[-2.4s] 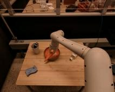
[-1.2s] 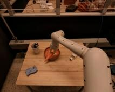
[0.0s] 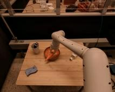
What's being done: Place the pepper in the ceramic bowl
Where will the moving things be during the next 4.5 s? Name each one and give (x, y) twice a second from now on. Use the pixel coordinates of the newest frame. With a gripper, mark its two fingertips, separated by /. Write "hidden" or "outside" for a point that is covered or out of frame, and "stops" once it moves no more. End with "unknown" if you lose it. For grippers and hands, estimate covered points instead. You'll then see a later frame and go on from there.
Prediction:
robot's right gripper: (54, 53)/(52, 53) (54, 54)/(51, 53) (56, 54)/(50, 52) (55, 54)/(51, 52) (54, 54)/(52, 53) (55, 54)/(51, 53) (55, 54)/(52, 53) (56, 55)/(51, 53) (58, 55)/(49, 52) (56, 55)/(51, 53)

